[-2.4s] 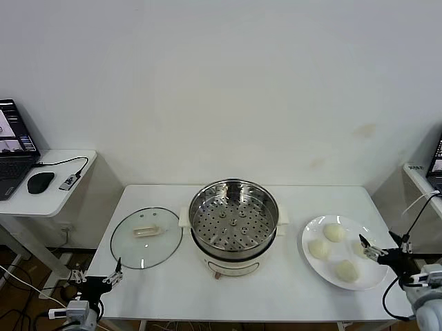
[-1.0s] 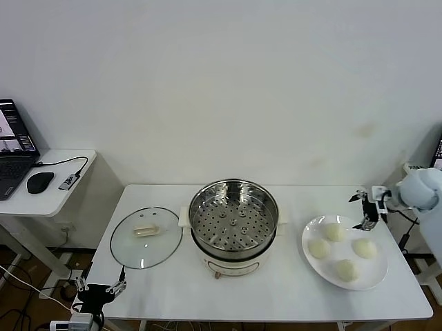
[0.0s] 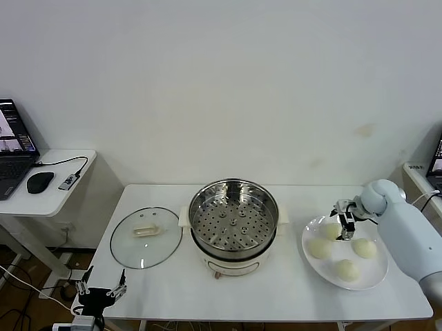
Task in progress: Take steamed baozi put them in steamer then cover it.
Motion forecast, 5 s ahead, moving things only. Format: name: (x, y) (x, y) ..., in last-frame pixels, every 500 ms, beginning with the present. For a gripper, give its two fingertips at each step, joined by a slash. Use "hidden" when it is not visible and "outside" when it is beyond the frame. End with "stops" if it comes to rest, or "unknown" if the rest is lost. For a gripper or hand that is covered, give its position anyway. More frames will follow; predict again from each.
white baozi: (334, 232) (334, 231) (334, 230) (336, 220) (292, 190) (261, 175) (248, 182) (234, 189) (231, 197) (229, 200) (229, 201)
robot's right gripper: (330, 219)/(335, 241) (331, 222)/(336, 244) (332, 224)/(335, 240) (322, 201)/(325, 218) (272, 168)/(279, 184) (238, 170)/(254, 182) (226, 179)/(244, 185) (222, 193)/(240, 197) (221, 200)/(239, 204) (217, 194)/(240, 202) (228, 169)/(249, 185)

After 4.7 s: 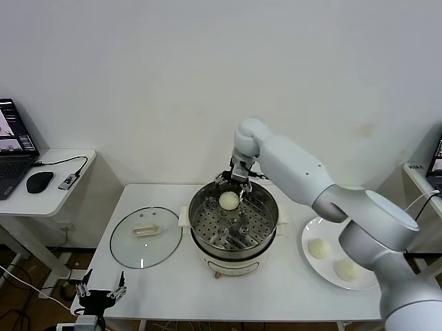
white baozi: (319, 248) (319, 248) (319, 248) (319, 248) (319, 248) (318, 248) (318, 248) (317, 248) (318, 246) (315, 221) (286, 194)
robot's left gripper: (94, 267)/(125, 270) (96, 266)/(127, 269) (99, 267)/(130, 269) (98, 269)/(129, 272) (98, 272)/(129, 275) (101, 273)/(131, 276) (102, 273)/(132, 276) (104, 273)/(133, 276) (105, 273)/(135, 276) (109, 269)/(139, 272) (103, 265)/(134, 269)
robot's right gripper: (217, 188)/(240, 197) (242, 162)/(260, 182) (289, 172)/(299, 196) (308, 203)/(316, 227) (312, 224)/(319, 247) (315, 235)/(322, 257) (316, 238)/(322, 261) (316, 240)/(321, 260) (319, 238)/(322, 254) (311, 204)/(315, 221) (275, 184)/(279, 201)

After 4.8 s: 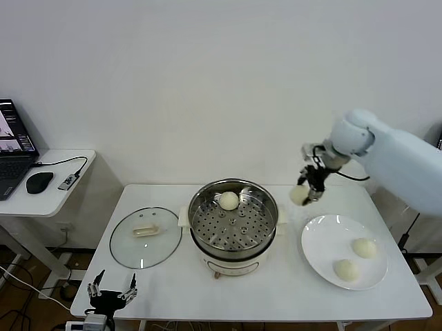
white baozi: (300, 195) (259, 190) (232, 206) (219, 214) (215, 217) (211, 219) stops
robot's left gripper: (105, 268)/(135, 272) (100, 262)/(131, 265) (100, 261)/(131, 263) (101, 262)/(132, 264) (106, 262)/(136, 265) (105, 266)/(135, 269) (105, 271)/(135, 274) (106, 276)/(136, 280) (106, 278)/(136, 281) (107, 279)/(137, 283) (109, 279)/(139, 283)
robot's right gripper: (288, 185)/(292, 203) (248, 187)/(252, 205) (223, 205)/(226, 222) (211, 211)/(213, 227) (210, 207)/(212, 229) (236, 190)/(241, 214) (298, 205)/(305, 231) (333, 238)/(341, 263) (347, 253)/(356, 278) (344, 258)/(353, 282) (342, 259)/(350, 283)

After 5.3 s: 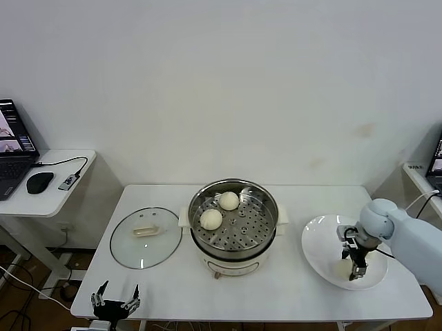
white baozi: (345, 269) (340, 255) (320, 214) (271, 187) (248, 193) (240, 209) (234, 226) (230, 237) stops
robot's left gripper: (109, 280)/(139, 283) (111, 277)/(141, 281) (107, 273)/(137, 276) (103, 271)/(134, 273) (101, 273)/(132, 274) (100, 272)/(131, 272) (101, 272)/(132, 273) (102, 272)/(133, 272) (105, 270)/(136, 272) (108, 271)/(139, 273) (111, 275)/(142, 277)
robot's right gripper: (343, 262)/(349, 280) (342, 249)/(347, 266) (307, 198)/(312, 214) (255, 180)/(267, 194) (234, 197)/(253, 205) (224, 221)/(244, 223) (221, 235)/(241, 236) (219, 240)/(241, 241) (218, 214)/(245, 223) (276, 180)/(292, 203) (337, 200)/(346, 224)

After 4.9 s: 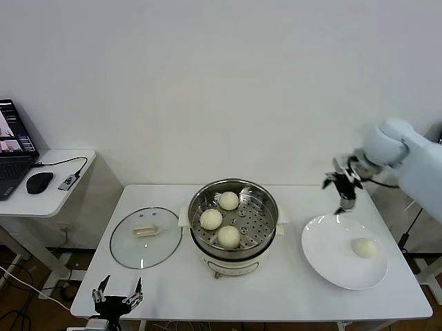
white baozi: (365, 248) (365, 248) (365, 248) (364, 248) (363, 248) (363, 247) (362, 241) (354, 228) (313, 202) (272, 189) (251, 201)
robot's left gripper: (111, 274)/(141, 276) (110, 279)/(140, 281) (109, 283)/(139, 285) (109, 285)/(139, 287) (109, 286)/(139, 289) (111, 286)/(141, 288) (112, 286)/(142, 288) (111, 280)/(141, 282) (106, 272)/(137, 275) (104, 266)/(135, 268) (104, 264)/(135, 266)
robot's right gripper: (329, 194)/(338, 219) (353, 217)/(361, 241) (360, 233)/(369, 256) (361, 238)/(369, 261) (359, 236)/(366, 259) (359, 236)/(366, 258) (362, 237)/(367, 254) (351, 220)/(355, 237) (306, 192)/(310, 209) (264, 182)/(270, 199) (248, 196)/(254, 213)

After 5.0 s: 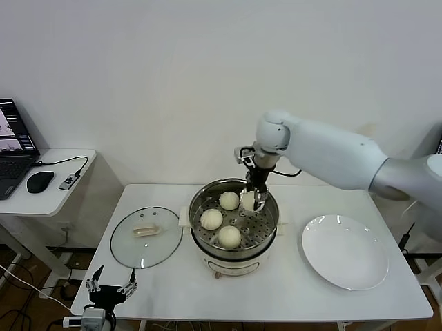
white baozi: (251, 201) (252, 206) (253, 212) stops
robot's left gripper: (104, 264)/(135, 266) (107, 263)/(138, 265) (108, 261)/(139, 263) (108, 256)/(139, 257) (107, 246)/(138, 248) (102, 228)/(131, 237) (128, 218)/(142, 233) (137, 218)/(145, 234) (138, 216)/(145, 232) (137, 213)/(144, 229) (135, 209)/(143, 225)
robot's right gripper: (248, 196)/(254, 213) (249, 206)/(255, 222) (249, 195)/(256, 216) (255, 159)/(254, 185) (298, 140)/(281, 162) (347, 170)/(322, 178) (367, 203)/(341, 206) (376, 217)/(349, 218) (380, 222)/(353, 222) (383, 225)/(356, 225) (385, 227)/(357, 227)

